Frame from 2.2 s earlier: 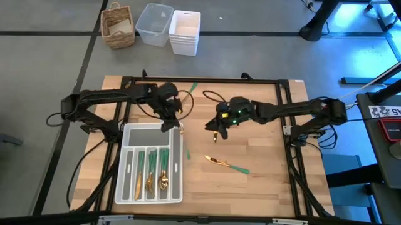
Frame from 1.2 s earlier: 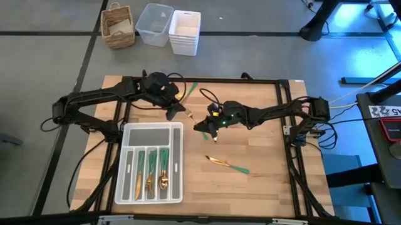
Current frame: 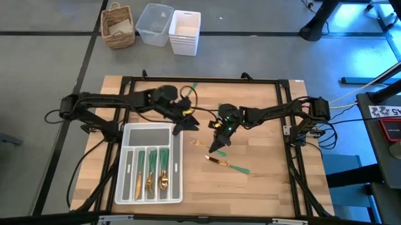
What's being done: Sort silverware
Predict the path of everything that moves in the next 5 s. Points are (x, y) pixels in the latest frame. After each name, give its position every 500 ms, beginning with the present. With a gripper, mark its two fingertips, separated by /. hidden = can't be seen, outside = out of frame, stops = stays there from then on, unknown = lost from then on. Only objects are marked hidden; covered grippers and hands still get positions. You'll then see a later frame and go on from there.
gold fork with green handle: (209, 148) (212, 151) (211, 148) (209, 146) (206, 147) (204, 148) (194, 147) (167, 146) (149, 165) stops
robot's left gripper: (199, 124)/(198, 128) (208, 140)/(207, 144) (207, 141)/(206, 145) (208, 142)/(206, 148) (207, 146)/(206, 148) (206, 147)/(206, 147) (196, 150)/(196, 150) (166, 147)/(166, 147) (157, 173)/(157, 173) (150, 165)/(150, 165) (155, 173)/(155, 173)
robot's right gripper: (209, 152)/(209, 152) (213, 155)/(213, 155) (211, 152)/(211, 152) (208, 150)/(208, 150) (207, 148)/(207, 148) (205, 146)/(205, 146) (203, 133)/(204, 133) (205, 116)/(206, 117) (207, 111)/(207, 111) stops

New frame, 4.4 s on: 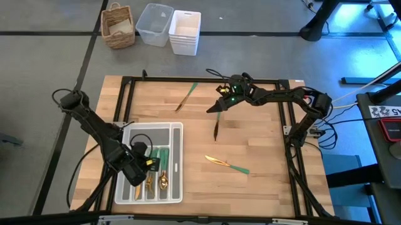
robot's left gripper: (152, 166)/(152, 166) (153, 172)/(153, 172) (150, 170)/(150, 170) (150, 170)/(150, 170) (150, 177)/(153, 178) (149, 174)/(153, 176) (166, 133)/(170, 134) (184, 109)/(188, 111) (190, 100)/(193, 102) (188, 94)/(191, 95) (185, 94)/(188, 96)
robot's right gripper: (207, 111)/(207, 111) (206, 110)/(206, 110) (206, 109)/(206, 109) (206, 109)/(206, 109) (206, 109)/(206, 109) (205, 109)/(205, 109) (204, 104)/(204, 103) (213, 89)/(212, 88) (225, 106)/(226, 105) (224, 111)/(225, 109) (224, 109)/(225, 108)

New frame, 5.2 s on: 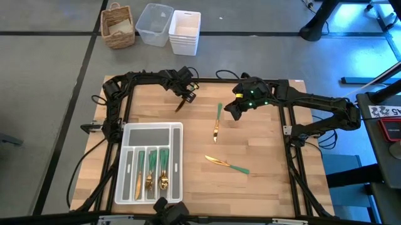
gold knife with green handle: (187, 97) (184, 100) (181, 102) stops
robot's left gripper: (185, 94)/(188, 96) (185, 97)/(188, 99) (178, 103)/(179, 103) (178, 102)/(178, 103) (181, 100)/(182, 101) (181, 99)/(182, 101) (183, 100)/(184, 102) (179, 102)/(180, 103) (181, 103)/(181, 103) (184, 101)/(184, 101) (184, 101)/(184, 101)

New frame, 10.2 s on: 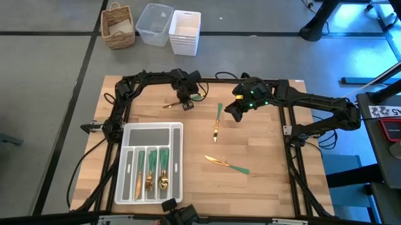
gold knife with green handle: (181, 102) (180, 103) (174, 102) (169, 99) (157, 108) (147, 149) (140, 167) (139, 172) (140, 173) stops
robot's left gripper: (184, 102)/(184, 102) (187, 100)/(187, 100) (175, 102)/(175, 103) (172, 98)/(172, 98) (161, 102)/(161, 102) (148, 143)/(149, 143) (140, 165)/(141, 165) (141, 167)/(142, 167) (139, 170)/(143, 170) (165, 148)/(168, 147) (206, 112)/(208, 112)
robot's right gripper: (224, 111)/(226, 109) (224, 111)/(226, 109) (224, 111)/(226, 109) (226, 113)/(227, 110) (230, 112)/(231, 109) (257, 93)/(258, 90) (267, 105)/(268, 102) (262, 110)/(263, 108) (261, 111)/(262, 109) (261, 110)/(262, 108) (261, 106)/(262, 103)

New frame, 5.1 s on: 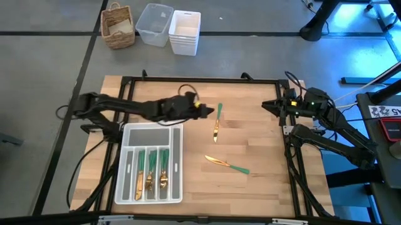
gold knife with green handle: (217, 122) (217, 122) (217, 122) (217, 122) (217, 122) (217, 122) (214, 122) (210, 122) (206, 121) stops
robot's left gripper: (211, 110)/(213, 110) (230, 108)/(232, 109) (227, 114)/(230, 115) (221, 114)/(225, 116) (218, 117)/(223, 120) (217, 118)/(220, 120) (211, 120)/(215, 122) (211, 119)/(212, 120) (206, 119)/(207, 120) (208, 114)/(208, 114) (208, 114)/(211, 117)

